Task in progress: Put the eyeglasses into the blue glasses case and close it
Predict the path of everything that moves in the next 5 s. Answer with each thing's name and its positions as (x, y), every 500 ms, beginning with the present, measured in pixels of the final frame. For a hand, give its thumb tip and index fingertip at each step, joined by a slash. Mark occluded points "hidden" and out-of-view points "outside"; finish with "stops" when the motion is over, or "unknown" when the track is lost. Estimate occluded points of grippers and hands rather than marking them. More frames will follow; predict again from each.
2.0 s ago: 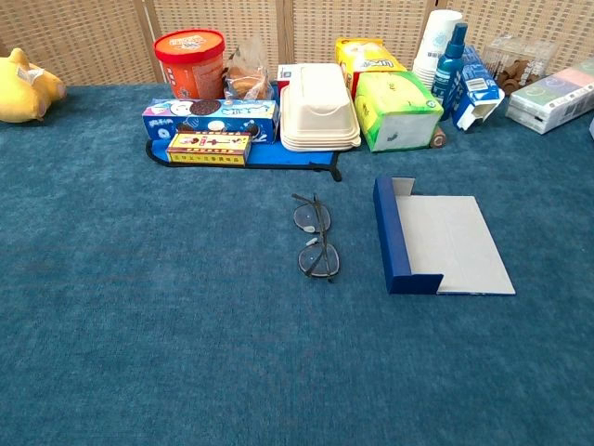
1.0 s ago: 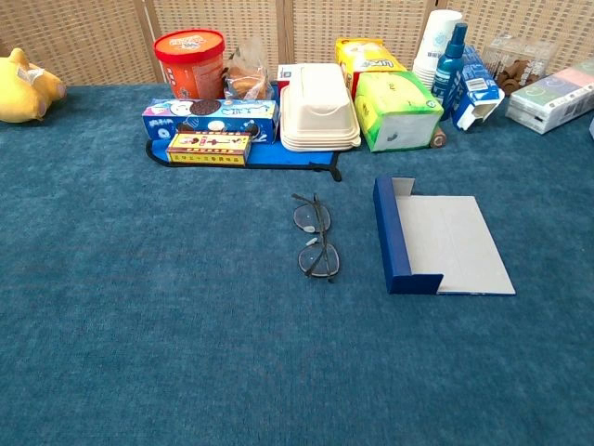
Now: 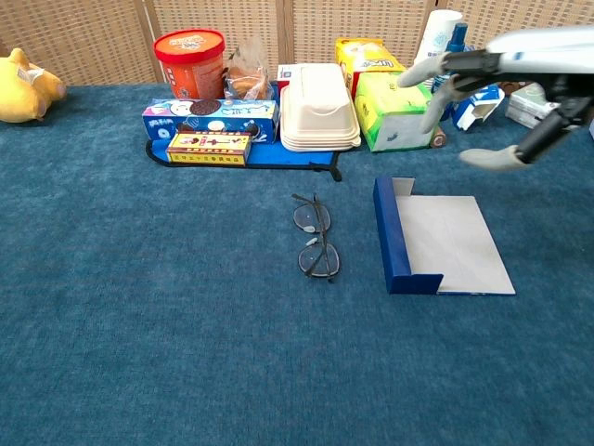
blue glasses case: (440, 239) (440, 239) (440, 239) (440, 239) (440, 239) (466, 250) (486, 252) (495, 256) stops
silver five-fingered robot hand: (461, 156)/(399, 84) (390, 165)/(333, 109) (347, 185)/(293, 136) (343, 201)/(293, 155) (377, 201)/(329, 158) (432, 193)/(384, 150) (487, 192)/(441, 147) (516, 195)/(469, 144) (486, 195)/(433, 132) (479, 220)/(422, 153) (464, 229)/(411, 165)

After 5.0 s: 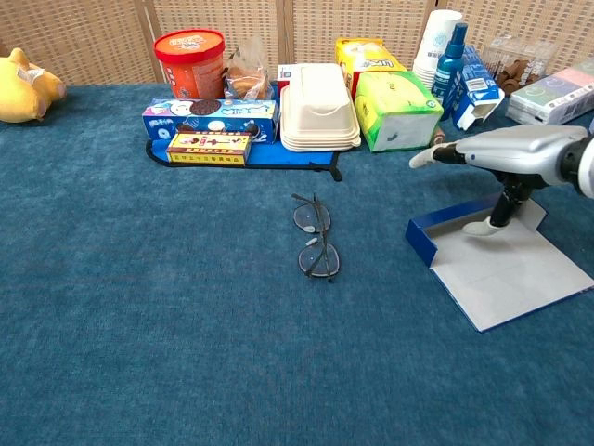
dark-framed eyeglasses: (316, 238) (316, 238) (316, 238) (316, 238) (316, 238) (316, 238) (316, 238) (316, 238) (316, 238) (318, 238) (374, 223)
blue glasses case: (497, 257) (476, 224) stops
silver five-fingered robot hand: (464, 229)/(411, 165) (456, 180)/(424, 117) (464, 181)/(429, 115) (436, 187)/(384, 110) (375, 234)/(308, 162) (324, 237)/(262, 155) (297, 239)/(238, 159) (288, 259)/(244, 208) (304, 279)/(268, 240) (352, 287)/(321, 252) (406, 267)/(384, 233)

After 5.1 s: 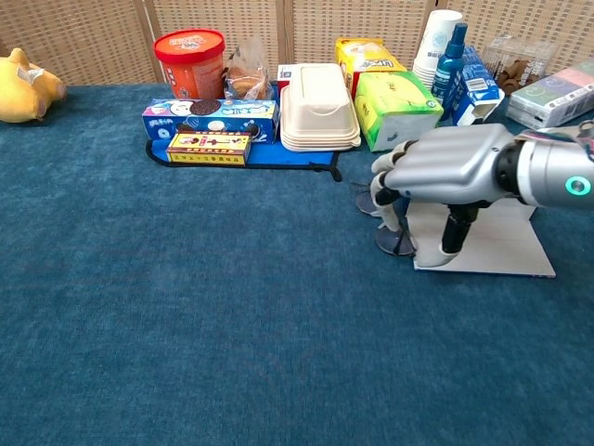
dark-framed eyeglasses: (385, 220) (399, 222) (399, 222) (399, 222) (399, 222) (402, 224) (412, 231) (412, 231) (412, 231) (412, 231) (428, 241)
silver five-fingered robot hand: (417, 263)/(396, 230) (425, 259)/(404, 227) (392, 226)/(357, 182) (367, 218)/(329, 162) (368, 229)/(324, 163) (411, 230)/(362, 160) (447, 221)/(400, 153) (433, 241)/(396, 190) (417, 255)/(381, 210) (417, 258)/(385, 218) (432, 262)/(416, 229)

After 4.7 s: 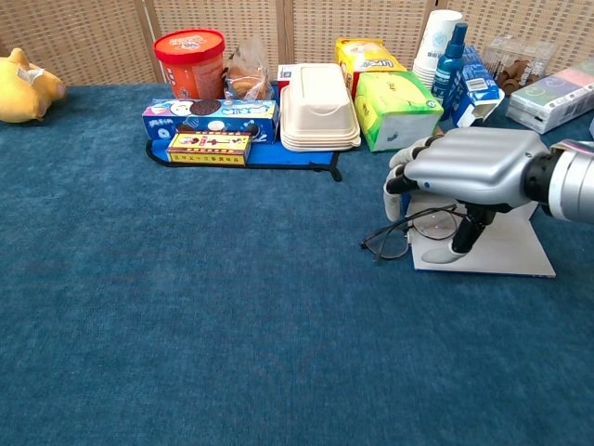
dark-framed eyeglasses: (412, 231) (439, 248) (442, 246) (449, 243) (455, 242) (459, 245) (465, 253) (474, 252) (473, 231) (479, 212) (482, 207)
blue glasses case: (476, 224) (476, 224) (480, 225) (488, 225) stops
silver five-fingered robot hand: (423, 257)/(394, 220) (438, 265)/(431, 234) (443, 256)/(431, 229) (454, 250)/(438, 226) (469, 251)/(448, 226) (476, 252)/(454, 231) (473, 255)/(461, 243) (471, 248)/(472, 238) (471, 224)/(479, 213) (473, 206)/(483, 193) (479, 201)/(486, 190)

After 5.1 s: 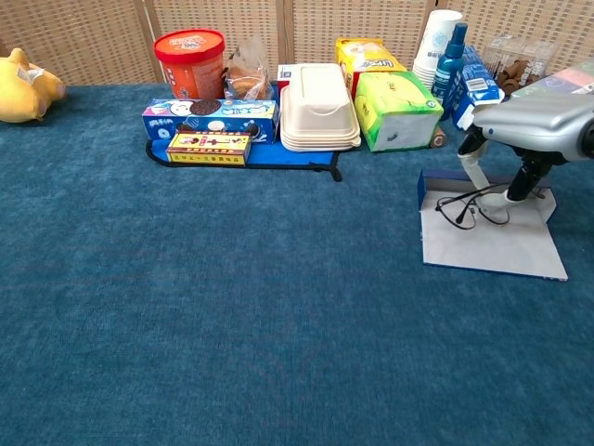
dark-framed eyeglasses: (483, 206) (493, 206) (497, 214) (496, 214) (495, 214) (490, 215) stops
silver five-fingered robot hand: (480, 200)/(486, 190) (494, 197)/(494, 185) (488, 195)/(463, 173) (500, 180)/(470, 155) (489, 194)/(461, 168) (480, 199)/(450, 170) (479, 195)/(434, 137) (476, 196)/(425, 127) (475, 200)/(427, 131) (473, 201)/(425, 131) (470, 220)/(419, 148)

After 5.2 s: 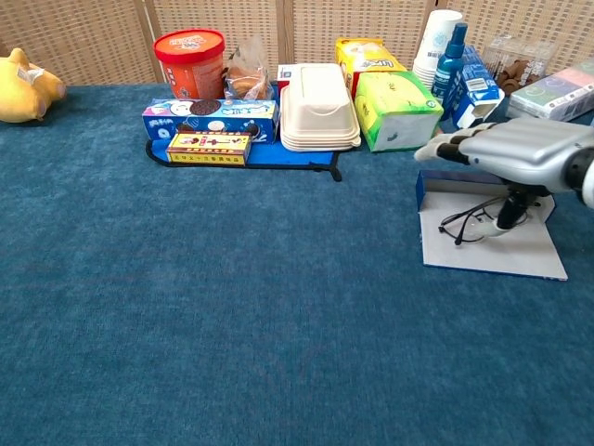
dark-framed eyeglasses: (486, 217) (486, 217) (486, 217) (486, 217) (485, 214) (484, 206) (488, 201) (488, 201) (488, 201) (488, 201) (493, 208)
blue glasses case: (489, 225) (489, 225) (489, 225) (489, 225) (489, 225) (489, 225) (489, 225) (489, 225) (489, 225) (489, 225) (500, 234)
silver five-fingered robot hand: (469, 230)/(416, 157) (447, 215)/(394, 146) (456, 215)/(403, 144) (475, 222)/(417, 152) (474, 215)/(418, 146) (472, 197)/(424, 131) (481, 191)/(435, 126) (481, 191)/(435, 128) (465, 187)/(426, 131) (459, 199)/(426, 152) (460, 214)/(430, 170)

